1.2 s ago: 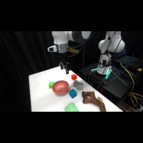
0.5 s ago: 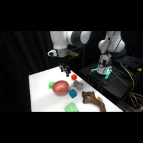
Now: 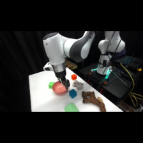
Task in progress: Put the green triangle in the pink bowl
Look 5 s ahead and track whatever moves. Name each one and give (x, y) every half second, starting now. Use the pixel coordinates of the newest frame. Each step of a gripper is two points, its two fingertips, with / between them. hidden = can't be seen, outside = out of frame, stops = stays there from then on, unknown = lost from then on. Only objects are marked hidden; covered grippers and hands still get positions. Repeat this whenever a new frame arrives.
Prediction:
green triangle block: (72, 109) (72, 109) (72, 109) (72, 109) (72, 109) (72, 109) (72, 108) (69, 100) (66, 91) (64, 85) (63, 84)
gripper: (61, 82)/(67, 88) (61, 92)/(68, 100) (64, 102)/(71, 112) (67, 106)/(74, 116) (68, 108)/(73, 116) (69, 110)/(72, 115) (70, 109)/(73, 113) (65, 98)/(68, 102) (63, 89)/(65, 92) (62, 82)/(63, 85) (62, 80)/(62, 82)

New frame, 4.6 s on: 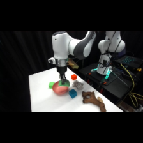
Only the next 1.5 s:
gripper: (62, 81)/(63, 84) (62, 79)/(62, 82) (60, 78)/(60, 80) (60, 76)/(59, 81)

